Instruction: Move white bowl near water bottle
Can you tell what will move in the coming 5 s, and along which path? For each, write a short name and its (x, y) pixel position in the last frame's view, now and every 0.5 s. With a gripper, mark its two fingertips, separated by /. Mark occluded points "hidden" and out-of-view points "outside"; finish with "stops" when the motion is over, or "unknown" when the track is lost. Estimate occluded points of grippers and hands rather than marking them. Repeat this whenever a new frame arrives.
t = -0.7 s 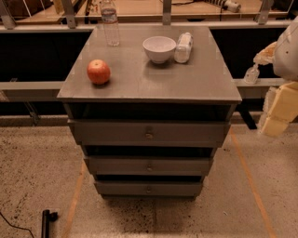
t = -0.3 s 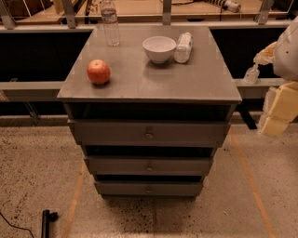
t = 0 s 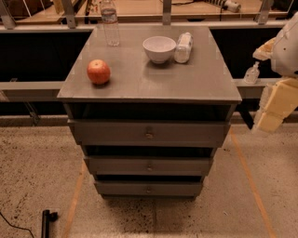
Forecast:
white bowl: (159, 49) (159, 49) (159, 49) (159, 49) (159, 49) (159, 49) (159, 49) (159, 49) (159, 49) (157, 46) (151, 37)
robot gripper: (258, 132)/(254, 55) (231, 103)/(229, 34) (202, 82)/(205, 22) (181, 71)/(189, 17) (176, 69)/(188, 19) (168, 68)/(186, 23) (158, 70)/(177, 30) (150, 71)/(168, 36) (148, 70)/(164, 38) (145, 65)/(159, 37) (143, 54)/(153, 31)

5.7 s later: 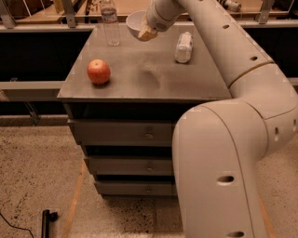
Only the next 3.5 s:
white bowl: (142, 25) (139, 28) (132, 30) (128, 33) (123, 35) (119, 38) (118, 43) (117, 44)
robot gripper: (140, 38)/(145, 22) (137, 42)/(142, 25) (131, 45)/(136, 27) (126, 46)/(132, 29) (121, 48)/(127, 31) (117, 49)/(123, 33) (115, 50)/(121, 33) (117, 57)/(120, 26)

